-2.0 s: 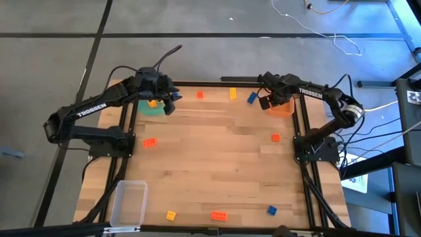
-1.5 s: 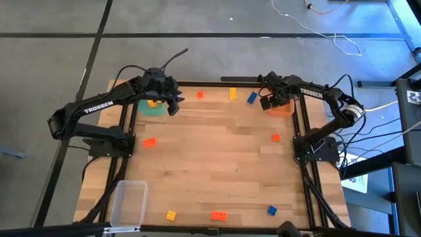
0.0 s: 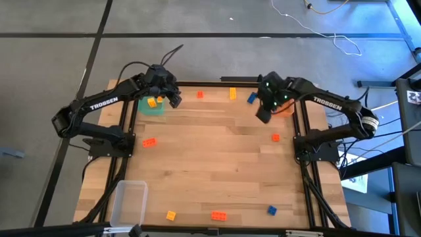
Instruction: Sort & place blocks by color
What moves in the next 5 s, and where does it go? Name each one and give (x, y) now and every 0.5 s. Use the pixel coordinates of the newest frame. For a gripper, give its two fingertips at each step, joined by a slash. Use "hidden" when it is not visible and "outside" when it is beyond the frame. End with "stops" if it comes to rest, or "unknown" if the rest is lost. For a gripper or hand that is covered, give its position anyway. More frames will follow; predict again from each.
robot's right gripper: (257, 118)/(259, 113) (277, 141)/(277, 135) (273, 139)/(273, 132) (267, 138)/(269, 132) (271, 141)/(274, 133) (275, 142)/(279, 134) (268, 143)/(272, 136) (263, 142)/(268, 136) (268, 141)/(276, 138) stops

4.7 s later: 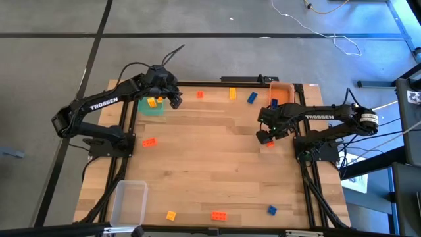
small orange block: (270, 143) (269, 143) (269, 143) (266, 142) hidden (222, 90) (218, 93) (213, 97) (209, 100) (208, 95) (210, 79)
robot's left gripper: (179, 89)/(182, 93) (179, 89)/(182, 93) (179, 89)/(182, 93) (179, 89)/(182, 93) (182, 91)/(184, 97) (195, 96)/(196, 103) (201, 99)/(200, 106) (206, 103)/(205, 110) (205, 102)/(204, 108) (203, 95)/(202, 102) (202, 91)/(202, 97)
robot's right gripper: (267, 142)/(275, 139) (267, 144)/(276, 141) (265, 147)/(272, 144) (260, 142)/(265, 139) (232, 114)/(236, 112) (217, 95)/(220, 91) (216, 108)/(216, 103) (210, 113)/(210, 108) (206, 105)/(206, 100) (206, 100)/(206, 95) (206, 79)/(209, 77)

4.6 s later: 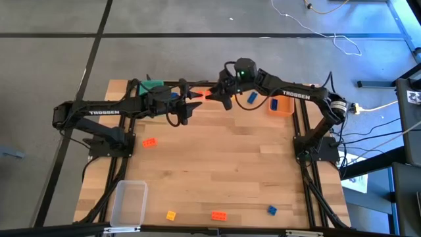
small orange block: (207, 94) (211, 76) (213, 82) (218, 103) (224, 115) (231, 123) (232, 124) stops
robot's left gripper: (203, 95)/(202, 102) (201, 91)/(201, 97) (201, 91)/(201, 96) (202, 93)/(202, 99) (202, 110)/(200, 116) (202, 111)/(200, 117) (202, 109)/(200, 116) (203, 114)/(202, 121) stops
robot's right gripper: (205, 97)/(206, 92) (208, 75)/(210, 73) (206, 85)/(208, 81) (214, 108)/(214, 103) (226, 123)/(225, 117) (231, 130)/(231, 125) stops

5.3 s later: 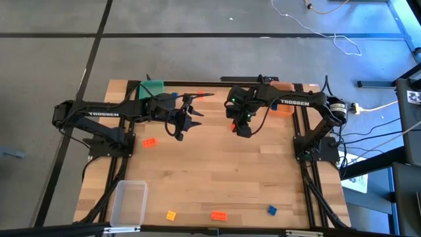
small orange block: (234, 127) (234, 127) (234, 127) (234, 127) (234, 127) (234, 127) (235, 130) (232, 129) (229, 128) (227, 130) (224, 131)
robot's left gripper: (203, 116)/(202, 123) (203, 115)/(202, 122) (203, 112)/(201, 119) (203, 108)/(200, 119) (203, 108)/(200, 119) (203, 108)/(201, 119) (204, 108)/(202, 120) (213, 113)/(211, 125) (228, 127)/(224, 135) stops
robot's right gripper: (233, 132)/(233, 127) (233, 132)/(233, 127) (233, 132)/(233, 127) (233, 132)/(233, 127) (233, 132)/(233, 127) (233, 132)/(233, 127) (233, 132)/(233, 127) (232, 135)/(231, 129) (230, 134)/(228, 129) (227, 134)/(226, 129) (223, 137)/(221, 132)

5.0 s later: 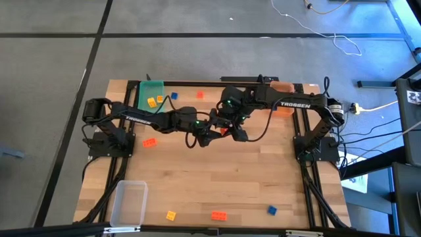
small orange block: (224, 131) (224, 131) (224, 130) (223, 126) (212, 124) (193, 138) hidden hidden hidden hidden hidden
robot's left gripper: (230, 127)/(226, 135) (229, 128)/(226, 134) (227, 129)/(226, 132) (226, 123)/(225, 126) (215, 118)/(214, 122) (187, 142)/(187, 146) (145, 181)/(145, 184) (134, 192)/(135, 196) (136, 193)/(137, 197) (133, 193)/(135, 199) (138, 190)/(141, 195)
robot's right gripper: (223, 137)/(221, 132) (222, 137)/(220, 131) (223, 136)/(221, 131) (233, 133)/(231, 123) (245, 113)/(244, 102) (249, 106)/(248, 94) (247, 104)/(246, 92) (247, 108)/(245, 97) (252, 117)/(246, 107) stops

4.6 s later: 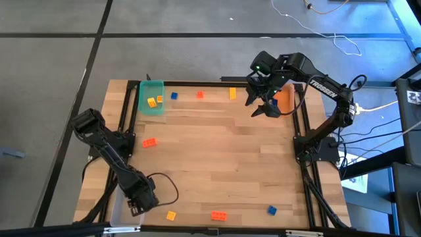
robot's left gripper: (129, 196)/(131, 202) (142, 181)/(146, 186) (137, 145)/(142, 149) (145, 134)/(150, 138) (146, 133)/(152, 137) (148, 132)/(153, 137) (149, 128)/(156, 136) (149, 135)/(156, 144) (149, 139)/(155, 149) (152, 139)/(157, 148) (152, 142)/(156, 147)
robot's right gripper: (252, 117)/(246, 107) (252, 117)/(246, 107) (250, 117)/(245, 106) (249, 116)/(245, 106) (249, 116)/(245, 106) (249, 116)/(245, 106) (249, 116)/(245, 106) (249, 116)/(245, 106) (248, 115)/(243, 105) (244, 113)/(240, 102) (243, 112)/(239, 102)

